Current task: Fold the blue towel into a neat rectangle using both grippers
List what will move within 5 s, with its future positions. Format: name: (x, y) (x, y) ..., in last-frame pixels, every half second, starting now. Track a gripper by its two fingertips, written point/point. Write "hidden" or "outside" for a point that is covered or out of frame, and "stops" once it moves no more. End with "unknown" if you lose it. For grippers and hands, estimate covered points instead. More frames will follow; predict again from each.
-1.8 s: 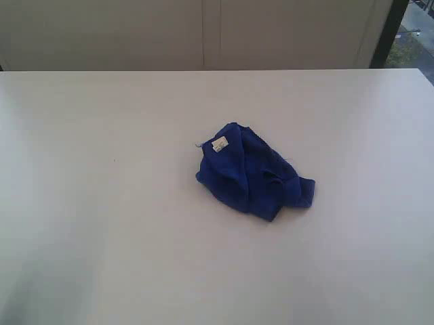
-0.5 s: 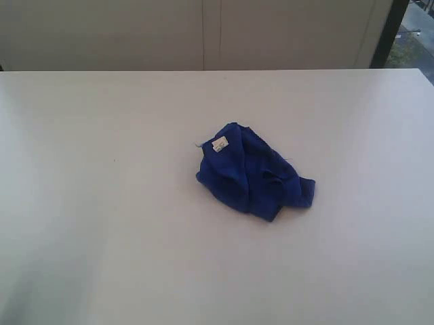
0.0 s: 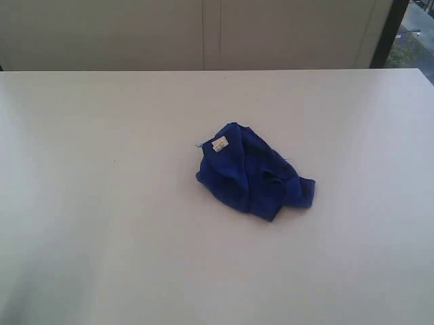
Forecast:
robot's right gripper: outside (339, 139)/(339, 139) (287, 165)/(298, 169) (279, 167)/(295, 175) (277, 173)/(289, 179) (284, 166)/(284, 166) (305, 126)/(305, 126) (312, 131)/(312, 131) stops

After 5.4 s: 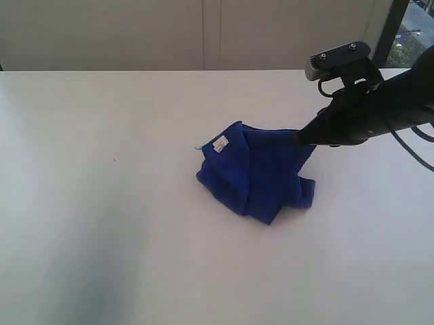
blue towel: (256, 170) (256, 172) (256, 173) (256, 173) (257, 173) (257, 170) (251, 168) (232, 192) (217, 226) (216, 225) (213, 202)
robot's left gripper: outside (130, 162)/(132, 161) (194, 136)/(197, 134) (197, 142)/(214, 133) (210, 153)/(226, 147) (215, 155)/(217, 154) (171, 135)/(173, 136) (35, 93)/(38, 96) outside outside (39, 98)/(41, 101)
robot's right gripper: (313, 133)/(313, 133) (311, 143)/(311, 143) (310, 143)/(310, 143) (310, 143)/(310, 143) (310, 143)/(310, 143) (310, 145)/(310, 144) (334, 90)/(334, 90) (421, 64)/(422, 63) outside outside (387, 94)/(387, 94)

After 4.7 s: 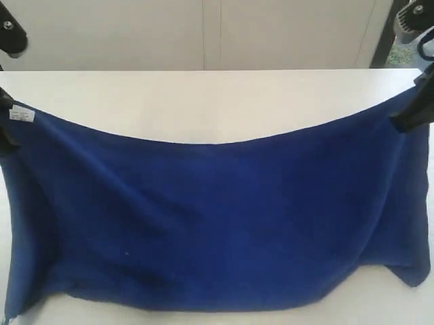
blue towel: (214, 213) (213, 194) (216, 127) (216, 182) (216, 216) (217, 213) (217, 201) stops
robot's left gripper: (2, 96)/(5, 99) (29, 89)/(32, 91) outside outside (41, 125)/(43, 126) (56, 125)/(58, 126) (56, 122)/(59, 124) (61, 121)/(63, 123) (52, 116)/(73, 128) (27, 106)/(49, 117) (31, 155)/(33, 155)
robot's right gripper: (421, 82)/(422, 82) (396, 72)/(396, 71) outside outside (376, 111)/(377, 111) (376, 114)/(377, 114) (374, 114)/(374, 114) (370, 119)/(370, 119) (365, 122)/(383, 113) (383, 118)/(388, 116) (387, 165)/(387, 165)

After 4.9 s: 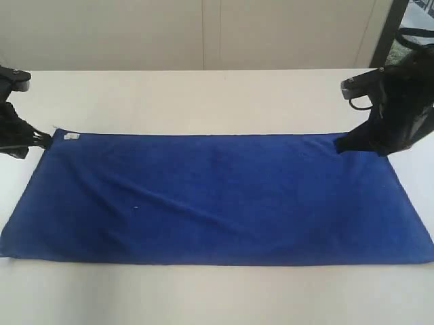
robot's left gripper: (22, 153)/(24, 153) (45, 193)/(47, 193) (48, 190)/(50, 190) (47, 187)/(49, 187) (46, 212)/(48, 212) (40, 225)/(42, 225) (35, 225)/(37, 225) (19, 159)/(22, 159) outside outside outside
robot's right gripper: (380, 151)/(381, 151) (395, 220)/(396, 220) (407, 235)/(407, 235) (396, 222)/(396, 222) (363, 191)/(363, 191) (361, 188)/(361, 188) (361, 186)/(361, 186) (380, 159)/(380, 159) (416, 142)/(416, 142) (407, 171)/(407, 171) (400, 178)/(410, 179)

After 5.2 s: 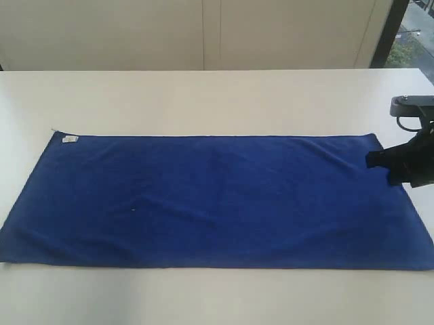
blue towel: (216, 204) (215, 204) (223, 204) (248, 201) (279, 197) (257, 190) (234, 188) (206, 195) (199, 199) stops
robot's right gripper: (389, 183)/(413, 184) (375, 190)/(405, 191) (383, 191)/(384, 192) outside outside (413, 94)/(414, 94) (306, 53)/(308, 53) (170, 98)/(172, 97) (116, 167)/(117, 166) (96, 174)/(123, 162) (201, 146)/(202, 146)

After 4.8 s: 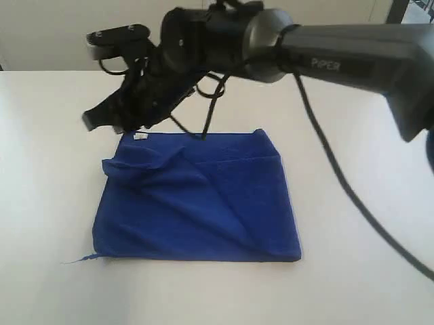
blue towel: (198, 199) (198, 199) (198, 199) (206, 195) (213, 191) (213, 191) (214, 187) (220, 182) (223, 184) (228, 185) (241, 197)
robot's right gripper: (110, 130)/(132, 122) (220, 178)/(221, 176) (214, 196)/(226, 169) (208, 183)/(241, 174) (236, 173)/(265, 155) (192, 170)/(213, 146) (186, 178)/(214, 162) (196, 158)/(230, 154) (257, 168)/(283, 149) (274, 189)/(302, 173) (285, 206)/(320, 197)

